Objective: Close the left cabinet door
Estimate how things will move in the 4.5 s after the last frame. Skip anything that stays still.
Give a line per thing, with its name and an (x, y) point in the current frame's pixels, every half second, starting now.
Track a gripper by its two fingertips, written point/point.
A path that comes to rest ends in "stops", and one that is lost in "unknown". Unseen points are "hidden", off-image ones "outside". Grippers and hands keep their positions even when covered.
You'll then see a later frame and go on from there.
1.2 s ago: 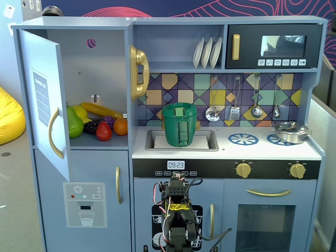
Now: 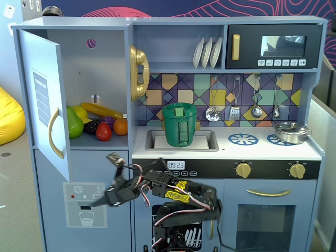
blue cabinet door with shopping list: (44, 100) (44, 100) (44, 100) (47, 99) (62, 95) (71, 92) (75, 90) stops
black robot gripper: (91, 204)/(90, 206) (65, 195)/(63, 198) (39, 186)/(36, 191) (24, 175)/(20, 181) (53, 154)/(49, 159) (78, 146)/(74, 151) (101, 148)/(98, 151) (150, 174)/(149, 177) (176, 194)/(176, 197) (177, 198)/(177, 202)

